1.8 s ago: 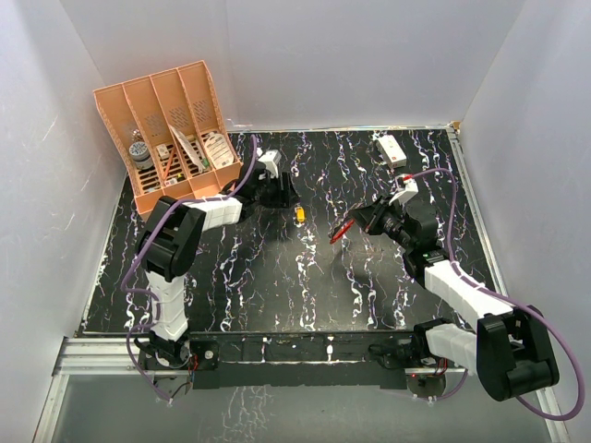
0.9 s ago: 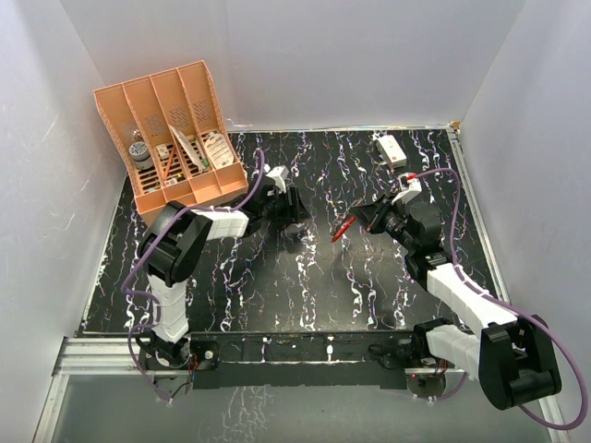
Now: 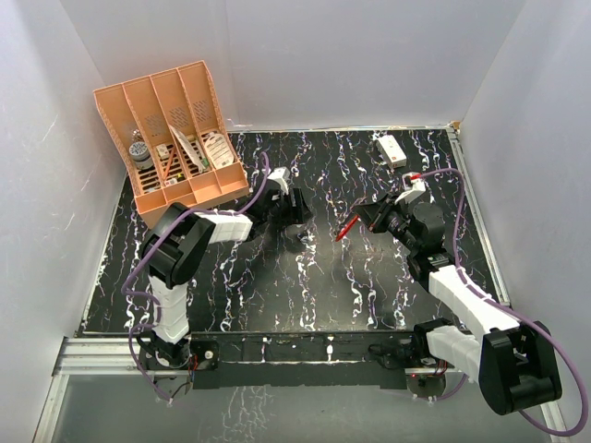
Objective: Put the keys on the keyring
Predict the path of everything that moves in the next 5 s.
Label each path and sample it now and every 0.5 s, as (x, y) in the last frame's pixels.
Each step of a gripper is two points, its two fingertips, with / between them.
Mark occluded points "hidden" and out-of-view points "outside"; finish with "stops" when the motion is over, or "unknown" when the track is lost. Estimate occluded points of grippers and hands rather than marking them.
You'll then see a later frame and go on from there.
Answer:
robot's left gripper: (294, 216)/(311, 215) (290, 215)/(315, 213) (298, 218)/(323, 215) (301, 211)/(326, 208) (301, 212)/(326, 209) (289, 193)/(314, 195) (285, 197)/(306, 201) (295, 195)/(312, 199) (300, 197)/(315, 201) stops

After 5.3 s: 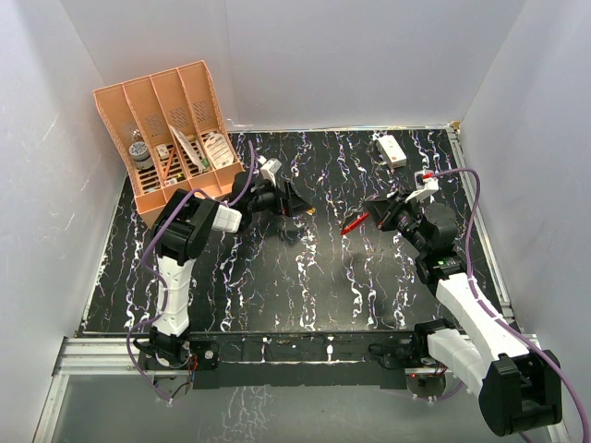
robot's left gripper: (298, 203)/(312, 207) (301, 207)/(315, 211) (300, 209)/(316, 212) (291, 205)/(308, 209) stops

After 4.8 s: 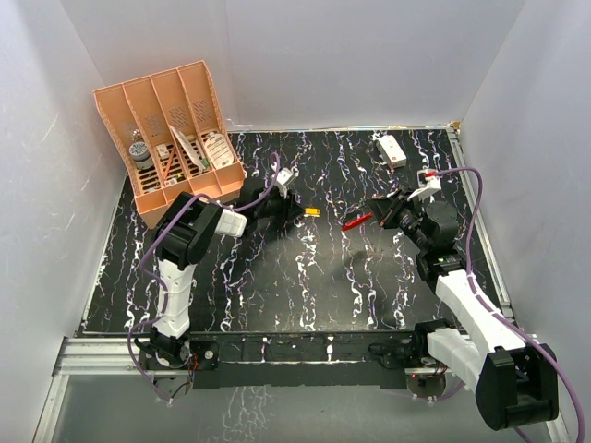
yellow-tagged key: (311, 212) (312, 212) (307, 210) (315, 198) (325, 207) (328, 210) (328, 206) hidden (326, 201) stops
keyring with red handle: (356, 218) (356, 218) (353, 221) (340, 231) (335, 230) (332, 230) (331, 223) (330, 223) (331, 219) (330, 213) (329, 205)
robot's left gripper: (301, 208)/(305, 211) (304, 209)/(305, 210) (303, 204)/(303, 205) (309, 191)/(310, 192) (323, 205)/(323, 206) (324, 206)/(325, 207) (326, 206)/(326, 208) (323, 200)/(323, 201) stops
robot's right gripper: (367, 199)/(368, 199) (367, 199)/(368, 199) (364, 204)/(364, 204) (348, 214)/(348, 214) (341, 211)/(341, 211) (335, 209)/(335, 209) (331, 201)/(332, 200) (331, 203)/(332, 203) (331, 204)/(332, 204) (331, 201)/(331, 201) (329, 196)/(329, 196)

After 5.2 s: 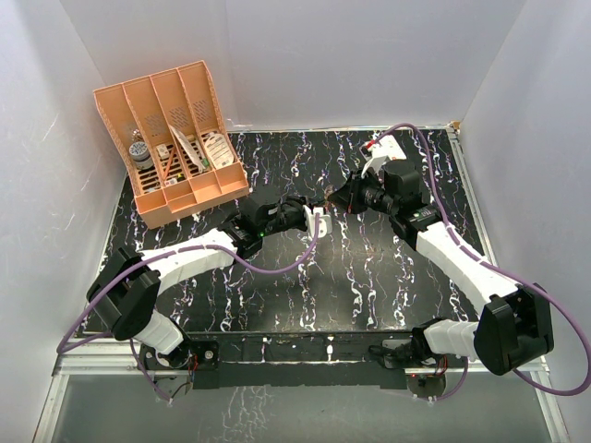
robot's left gripper: (324, 200)/(325, 202) (323, 198)/(324, 199) (324, 197)/(324, 198) (324, 196)/(324, 198) (324, 196)/(324, 198) (325, 195)/(326, 197) (325, 194)/(325, 195) (325, 194)/(325, 195) (325, 195)/(325, 196) (327, 194)/(327, 196) (327, 189)/(327, 190)

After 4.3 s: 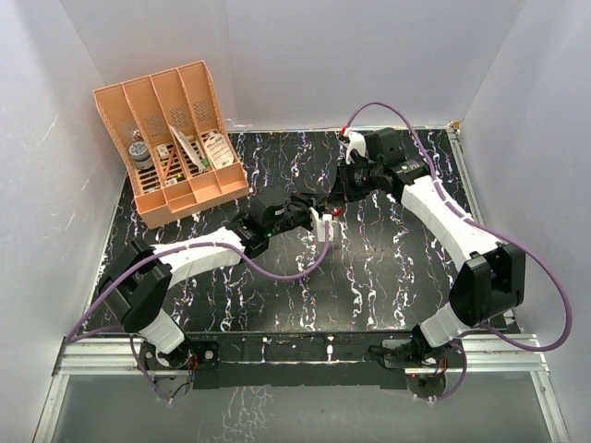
yellow-tagged key: (326, 200) (327, 197) (327, 193) (328, 189) stops
keyring with red handle: (335, 207) (336, 202) (338, 197) (339, 192) (335, 192) (333, 193) (332, 193) (333, 192) (335, 189) (339, 180) (332, 185)
robot's left gripper: (326, 194)/(326, 196) (327, 190)/(327, 192) (327, 189)/(327, 190) (327, 186)/(327, 188) (327, 186)/(327, 187) (327, 185)/(328, 186) stops
robot's right gripper: (327, 201)/(327, 201) (324, 201)/(327, 201) (332, 186)/(336, 185) (341, 202)/(345, 201) (337, 189)/(341, 187) (335, 189)/(338, 187) (332, 190)/(335, 188) (332, 189)/(333, 188) (332, 189)/(332, 189) (331, 171)/(331, 171) (333, 182)/(334, 182)

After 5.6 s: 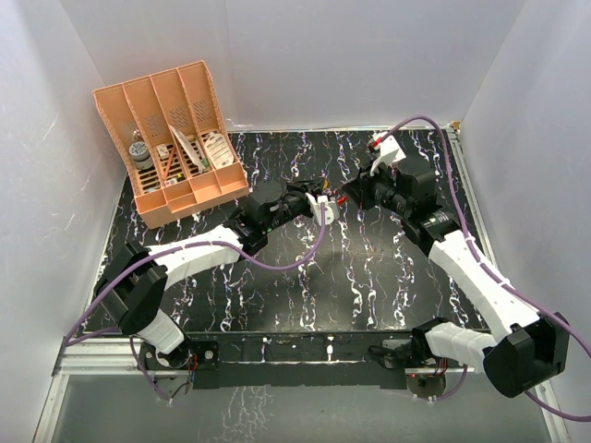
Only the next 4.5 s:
keyring with red handle: (341, 196) (341, 194) (338, 189) (331, 186) (331, 186) (331, 186) (332, 186) (336, 189) (337, 192) (336, 195)
robot's right gripper: (343, 186)/(343, 186) (341, 186)/(342, 186) (337, 183)/(338, 183) (336, 181)/(337, 181) (335, 182)/(335, 182) (334, 183)/(334, 183) (334, 183)/(334, 183) (335, 186)/(335, 186) (334, 190)/(334, 190) (330, 189)/(330, 189)

